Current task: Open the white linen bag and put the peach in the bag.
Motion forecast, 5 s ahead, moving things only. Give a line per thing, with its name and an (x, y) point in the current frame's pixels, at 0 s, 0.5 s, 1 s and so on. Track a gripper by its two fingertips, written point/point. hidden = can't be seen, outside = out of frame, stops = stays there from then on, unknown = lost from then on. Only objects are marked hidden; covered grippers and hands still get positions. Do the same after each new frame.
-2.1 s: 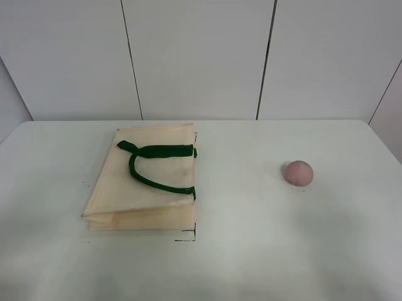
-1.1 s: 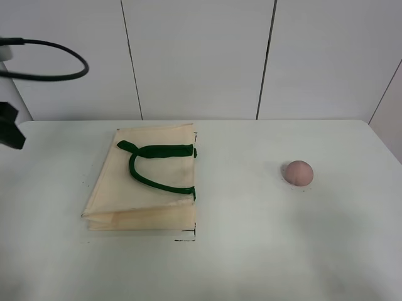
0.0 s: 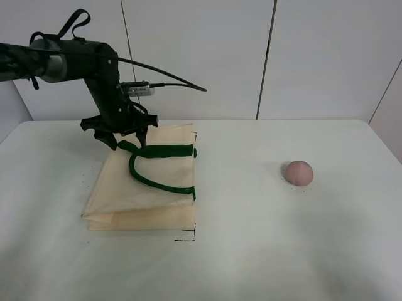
white linen bag with green handles: (146, 179) (146, 179) (146, 179) (145, 179) (145, 176) (147, 167) (155, 159) stops
left gripper: (114, 150)/(144, 147) (117, 164)/(145, 162) (121, 174)/(148, 172) (131, 171)/(142, 170) (132, 133)/(137, 133) (129, 63)/(134, 63) (127, 46)/(132, 46) (125, 52)/(130, 52) (125, 52)/(130, 52) (125, 52)/(130, 52) (124, 49)/(129, 49)
right gripper: outside outside outside outside outside outside outside outside (296, 157)/(337, 154) (287, 173)/(324, 170) (294, 174)/(310, 170)

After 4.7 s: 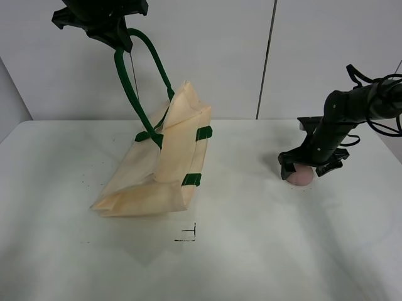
pink peach: (299, 173) (300, 168) (255, 156) (211, 143) (178, 136) (162, 154) (152, 162) stops
left gripper: (125, 52)/(130, 52) (123, 47)/(128, 47) (122, 45)/(127, 45) stops
right gripper: (284, 179)/(318, 176) (298, 171)/(304, 167) (253, 159)/(259, 154) (208, 146)/(215, 141) (168, 137)/(186, 133) (185, 151)/(218, 145) (232, 147)/(268, 141) (280, 139)/(318, 137) (314, 140)/(358, 140) outside outside

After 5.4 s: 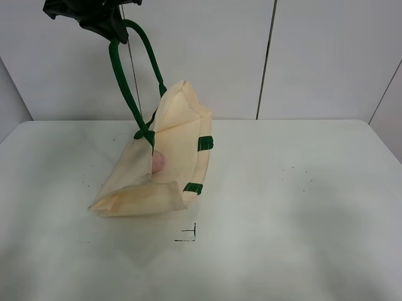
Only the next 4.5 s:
white linen bag with green handles: (158, 160) (162, 165) (162, 176) stops
left gripper: (121, 43)/(126, 43) (128, 62)/(133, 62) (146, 118)/(156, 117) (134, 134)/(156, 132) (99, 147)/(122, 145) (58, 167)/(76, 166) (17, 188)/(30, 186) outside outside outside

